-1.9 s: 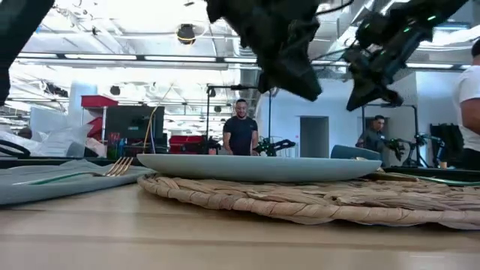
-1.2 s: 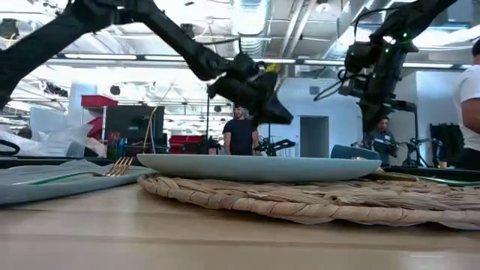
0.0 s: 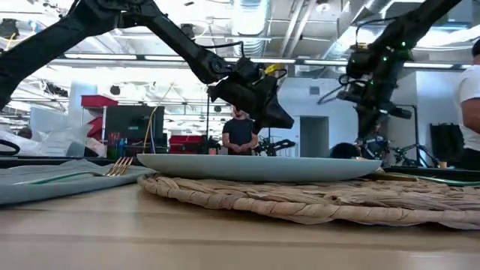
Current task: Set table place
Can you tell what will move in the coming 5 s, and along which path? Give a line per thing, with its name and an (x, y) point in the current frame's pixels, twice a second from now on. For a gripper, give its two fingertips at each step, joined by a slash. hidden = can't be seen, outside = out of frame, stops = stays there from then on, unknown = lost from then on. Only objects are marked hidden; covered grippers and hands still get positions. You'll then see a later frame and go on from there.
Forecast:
blue cup: (347, 156) (348, 157) (349, 157) (330, 156) (318, 155) (318, 156) (331, 157) (345, 158) (357, 158) (369, 159) (367, 159)
right gripper: (358, 141)/(362, 140) (349, 135)/(356, 137) (350, 137)/(357, 141) (341, 142)/(347, 148) (336, 133)/(343, 140) (327, 128)/(332, 135) (330, 131)/(335, 137) (339, 136)/(345, 141) (351, 141)/(359, 144) (363, 146)/(372, 147) (361, 146)/(371, 148)

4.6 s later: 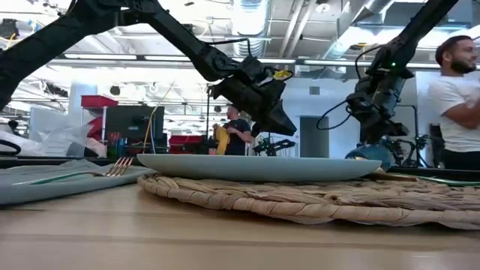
blue cup: (369, 159) (374, 159) (404, 158) (397, 158) (394, 158) (386, 157) (401, 124) (403, 115) (384, 136) (373, 144) (366, 145)
left gripper: (292, 136)/(296, 130) (292, 137)/(296, 131) (293, 138)/(297, 132) (297, 135)/(301, 129) (299, 134)/(302, 129) (297, 136)/(301, 130) (287, 133)/(291, 126) (247, 138)/(251, 134) (211, 149)/(215, 147) (200, 153)/(204, 150) (198, 152)/(203, 149)
right gripper: (361, 146)/(370, 147) (361, 148)/(370, 150) (367, 151)/(376, 154) (411, 131)/(424, 136) (416, 139)/(434, 145) (386, 146)/(406, 151) (397, 112)/(408, 111) (402, 102)/(409, 98) (385, 125)/(390, 120) (371, 134)/(376, 130) (359, 132)/(365, 129)

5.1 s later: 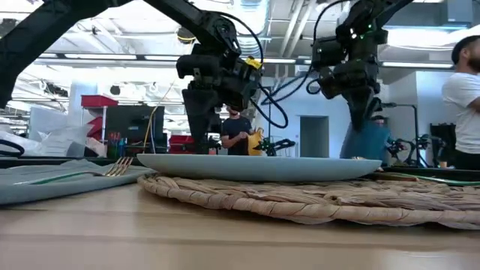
blue cup: (365, 145) (350, 147) stops
pale blue plate: (259, 167) (259, 167) (259, 167) (257, 167) (245, 168) (223, 167) (240, 165) (248, 166) (256, 167) (261, 168) (261, 168)
round woven placemat: (324, 198) (324, 198) (324, 198) (322, 198) (313, 199) (297, 200) (301, 200) (309, 200) (318, 201) (323, 202) (323, 202)
gold fork with green handle: (81, 174) (81, 174) (81, 174) (81, 174) (78, 174) (71, 174) stops
grey cloth napkin: (61, 181) (61, 181) (61, 181) (61, 181) (59, 181) (51, 181) stops
gold knife with green handle: (420, 179) (420, 179) (420, 179) (418, 179) (407, 179) (389, 179) (397, 179) (409, 180) (422, 181) (429, 181) (429, 181)
gold spoon with green handle: (413, 175) (413, 175) (413, 175) (411, 175) (404, 175) (391, 175) (396, 175) (403, 175) (410, 175) (414, 175) (414, 175)
left gripper: (198, 151)/(203, 149) (195, 139)/(199, 137) (162, 129)/(167, 127) (110, 141)/(115, 140) (101, 149)/(105, 148) (128, 154)/(135, 152) (197, 167)/(210, 162) outside outside outside outside
right gripper: (357, 132)/(362, 129) (349, 115)/(354, 115) (380, 107)/(385, 109) (432, 146)/(440, 147) (446, 181)/(456, 182) (436, 177)/(445, 179) (418, 158)/(425, 159) (398, 114)/(404, 109) (379, 71)/(383, 59) (361, 46)/(364, 31) (356, 49)/(361, 36)

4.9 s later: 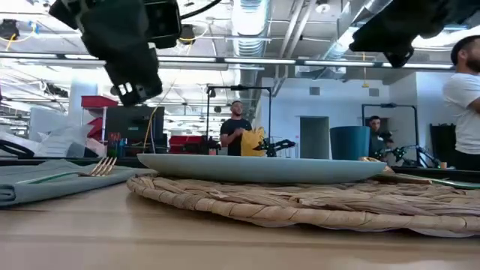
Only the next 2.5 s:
right gripper: (349, 47)/(353, 35) (384, 54)/(393, 40) (400, 115)/(407, 104) (399, 127)/(405, 118) (398, 124)/(405, 115) outside

